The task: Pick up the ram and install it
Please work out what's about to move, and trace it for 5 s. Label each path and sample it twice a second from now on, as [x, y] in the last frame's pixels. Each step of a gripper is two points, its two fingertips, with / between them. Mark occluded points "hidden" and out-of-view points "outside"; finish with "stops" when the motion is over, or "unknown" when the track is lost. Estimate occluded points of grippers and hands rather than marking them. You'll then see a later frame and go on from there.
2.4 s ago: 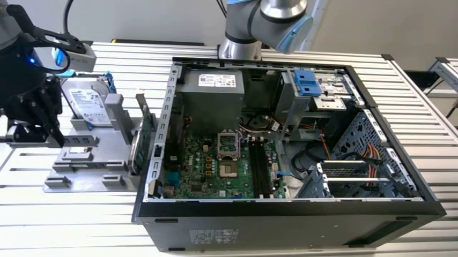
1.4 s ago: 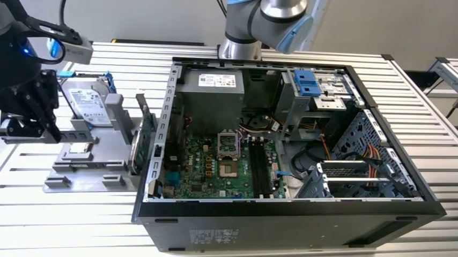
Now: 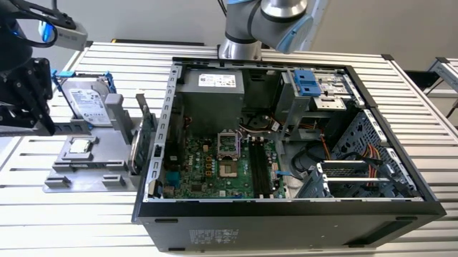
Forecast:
black RAM stick: [41, 128] [39, 126] [38, 125] [38, 124] [38, 124] [39, 124] [44, 124] [50, 124] [57, 124] [64, 124] [72, 124]
gripper: [48, 132]/[48, 132] [46, 129]/[46, 129] [44, 127]/[44, 127] [44, 126]/[44, 126] [44, 126]/[44, 126] [46, 126]/[46, 126] [52, 126]/[52, 126] [57, 126]/[57, 126] [64, 126]/[64, 126] [72, 126]/[72, 126] [80, 126]/[80, 126]

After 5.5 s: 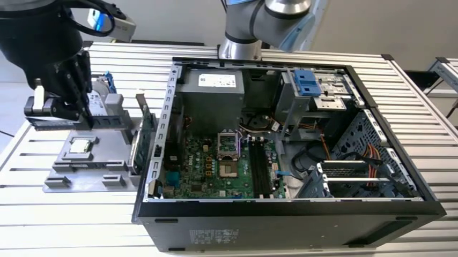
black RAM stick: [79, 124] [85, 124] [92, 124] [99, 124] [106, 124] [113, 124] [121, 124] [128, 124] [136, 124] [145, 124] [152, 124]
gripper: [88, 126]/[88, 126] [95, 126]/[95, 126] [103, 126]/[103, 126] [110, 126]/[110, 126] [117, 127]/[117, 127] [124, 127]/[124, 127] [132, 127]/[132, 127] [140, 127]/[140, 127] [147, 127]/[147, 127] [154, 127]/[154, 127] [161, 127]/[161, 127]

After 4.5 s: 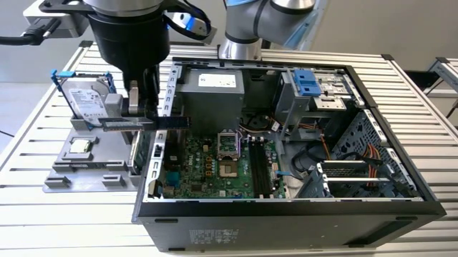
black RAM stick: [145, 124] [152, 124] [160, 124] [167, 124] [173, 124] [178, 124] [183, 124] [190, 124] [194, 124] [200, 124] [208, 124]
gripper: [154, 127]/[154, 127] [161, 127]/[161, 127] [168, 127]/[168, 127] [174, 127]/[174, 127] [180, 127]/[180, 127] [185, 127]/[185, 127] [190, 127]/[190, 127] [195, 127]/[195, 127] [200, 127]/[200, 127] [206, 127]/[206, 127] [214, 127]/[214, 127]

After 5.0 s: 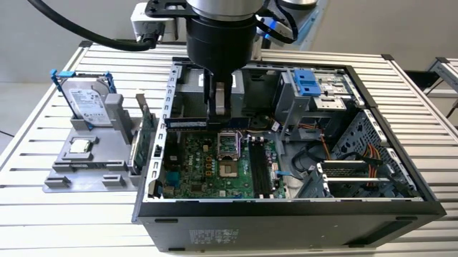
black RAM stick: [208, 124] [213, 124] [218, 124] [223, 124] [228, 124] [234, 124] [238, 124] [244, 124] [249, 124] [254, 124] [259, 124]
gripper: [214, 127]/[214, 127] [221, 127]/[221, 127] [225, 127]/[225, 127] [229, 127]/[229, 127] [233, 127]/[233, 127] [238, 127]/[238, 127] [243, 127]/[243, 127] [248, 127]/[248, 127] [253, 127]/[253, 127] [258, 127]/[258, 127] [263, 127]/[263, 127]

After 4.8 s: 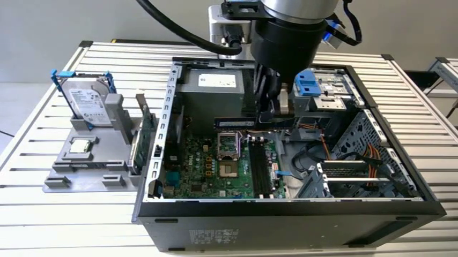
black RAM stick: [257, 124] [263, 124] [269, 124] [275, 124] [280, 124] [285, 124] [290, 124] [295, 124] [300, 124] [303, 123] [303, 123]
gripper: [260, 127]/[260, 127] [266, 127]/[266, 127] [271, 127]/[271, 127] [277, 127]/[277, 127] [282, 127]/[282, 127] [288, 127]/[288, 127] [293, 127]/[293, 127] [298, 127]/[298, 127] [303, 127]/[303, 127] stops

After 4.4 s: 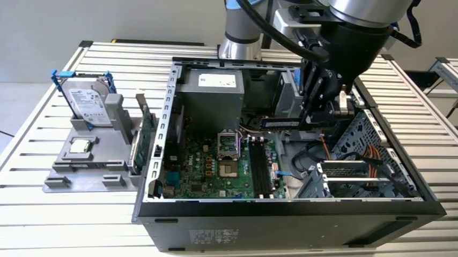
black RAM stick: [303, 124] [303, 123] [303, 122] [303, 122] [302, 119] [300, 116] [299, 112] [297, 109] [296, 106] [294, 104] [292, 101]
gripper: [304, 127]/[304, 127] [304, 127]/[304, 127] [304, 127]/[304, 127] [303, 125]/[303, 125] [302, 122]/[302, 122] [301, 120]/[301, 120] [300, 117]/[300, 117] [299, 114]/[299, 114] [298, 110]/[298, 110] [297, 107]/[297, 107] [296, 104]/[296, 104]

